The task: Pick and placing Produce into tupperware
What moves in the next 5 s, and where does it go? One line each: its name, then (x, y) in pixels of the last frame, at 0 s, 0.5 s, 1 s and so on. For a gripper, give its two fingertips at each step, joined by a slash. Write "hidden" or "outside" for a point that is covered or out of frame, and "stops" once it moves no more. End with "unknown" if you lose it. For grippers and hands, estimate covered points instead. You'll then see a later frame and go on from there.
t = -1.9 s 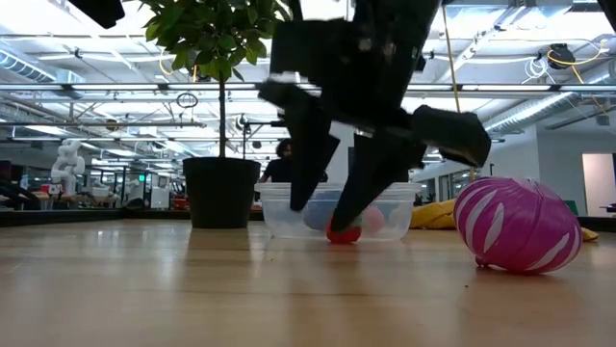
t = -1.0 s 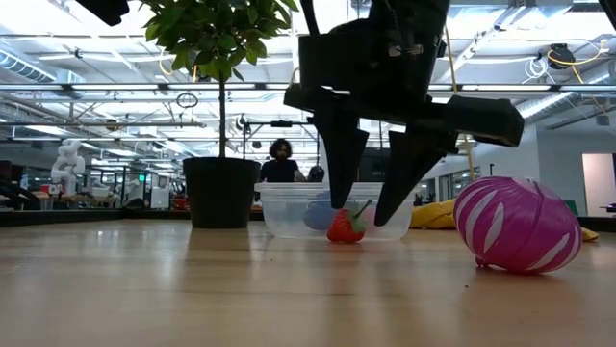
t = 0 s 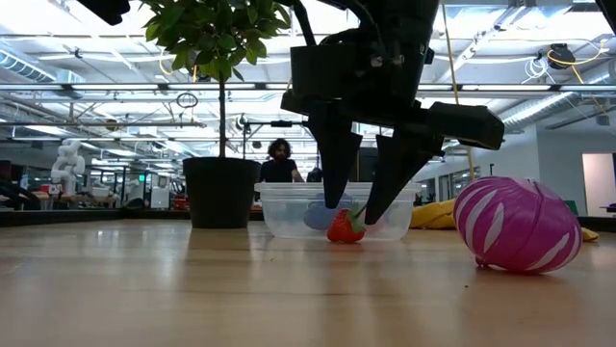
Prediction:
red toy strawberry: (346, 227) (356, 223) (357, 223) (359, 224) (360, 225) stops
robot's left gripper: (118, 26)/(125, 15) (122, 23)/(128, 11) (122, 23)/(128, 11) (122, 23)/(129, 10) (124, 22)/(130, 10) (127, 19)/(133, 5) stops
robot's right gripper: (367, 222)/(334, 207) (374, 232)/(341, 216) (372, 230)/(343, 217) (370, 229)/(346, 218) (369, 229)/(350, 220) (379, 230)/(359, 221) (384, 228)/(364, 219) (389, 221)/(369, 211) (395, 220)/(375, 210) (386, 188)/(368, 178) (396, 190)/(377, 180)

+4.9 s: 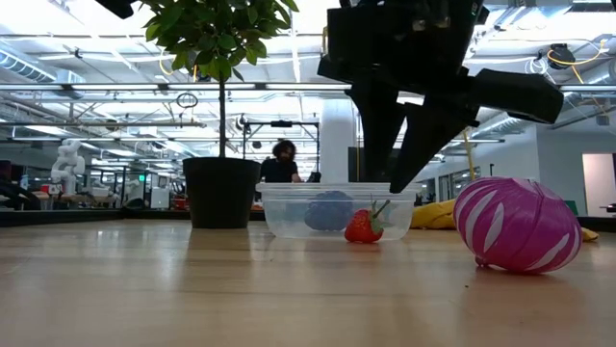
red toy strawberry: (365, 226) (365, 226) (367, 225) (367, 225) (367, 225) (368, 225) (369, 225) (370, 225) (358, 207) (343, 135) (350, 84)
robot's right gripper: (395, 190)/(376, 180) (410, 208)/(390, 198) (405, 208)/(386, 198) (395, 207)/(376, 197) (396, 213)/(377, 202) (391, 211)/(382, 206) (388, 210)/(381, 206) (383, 207)/(382, 207) (375, 190)/(375, 190) (354, 110)/(354, 110) (357, 35)/(357, 35)

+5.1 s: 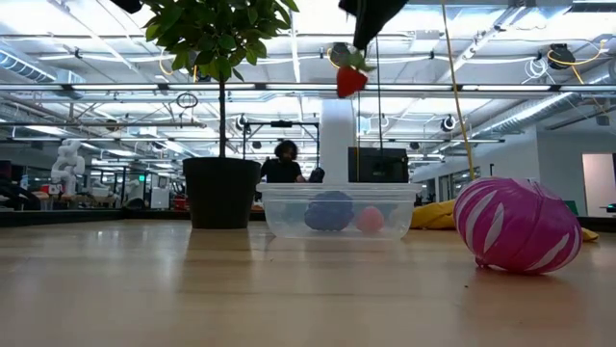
red toy strawberry: (352, 76) (367, 86) (372, 103) (375, 132) (378, 159) (376, 176) (378, 202) (376, 222) stops
robot's left gripper: (138, 12)/outside (140, 12)/outside (139, 13)/outside (138, 14)/(141, 0) (137, 14)/(142, 0) (137, 14)/outside (137, 14)/outside (137, 14)/(141, 0) (57, 2)/outside outside outside
robot's right gripper: (359, 46)/(359, 46) (372, 63)/(372, 63) (369, 65)/(369, 65) (379, 101)/(379, 101) (376, 132)/(376, 132) (379, 155)/(379, 155) (375, 152)/(371, 157) (390, 117)/(380, 131) outside outside outside

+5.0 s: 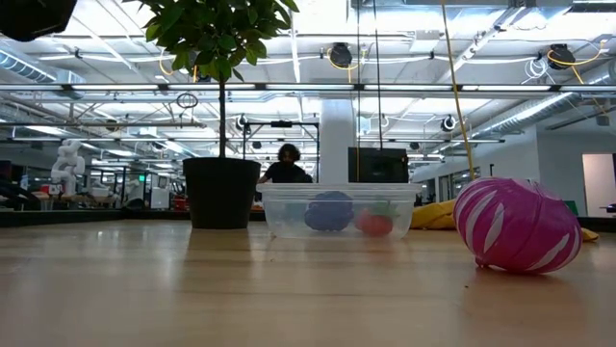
red toy strawberry: hidden hidden hidden hidden hidden hidden (94, 238) (87, 240) (88, 239) (90, 238) (139, 228)
robot's left gripper: outside outside outside outside outside outside (56, 233)/(94, 219) (62, 231)/(97, 218) (86, 253)/(116, 247) (100, 257)/(121, 253) (139, 249)/(164, 239)

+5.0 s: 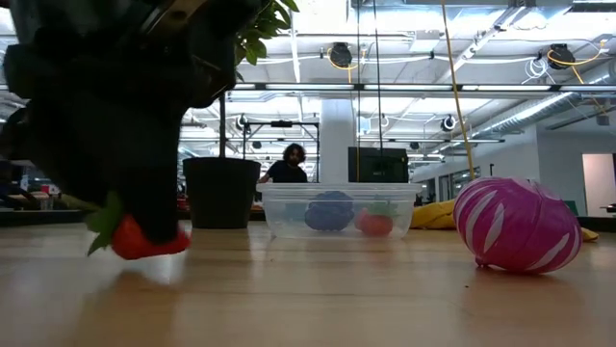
red toy strawberry: (139, 228) (241, 148) (303, 91) (309, 98) (313, 131) (305, 157) (294, 167) (291, 180) (291, 194) (290, 208) (290, 217)
robot's left gripper: (139, 249)/(164, 239) (242, 155)/(269, 138) (320, 98)/(344, 83) (311, 103)/(333, 95) (318, 139)/(339, 137) (303, 165)/(325, 165) (288, 171)/(310, 172) (286, 194)/(308, 196) (286, 194)/(309, 196) (286, 193)/(309, 196) (284, 185)/(321, 189)

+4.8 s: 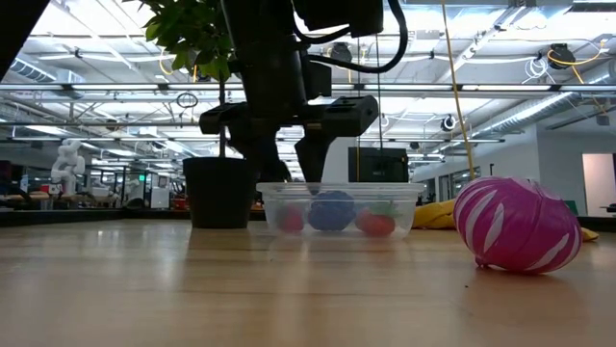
robot's left gripper: (283, 189)/(316, 192) (338, 91)/(381, 80) outside outside outside outside outside outside stops
robot's right gripper: outside outside outside outside outside (510, 12)/(485, 17) (504, 123)/(486, 125) (514, 143)/(493, 145) (521, 172)/(482, 171) (506, 184)/(470, 182) (503, 172)/(472, 172)

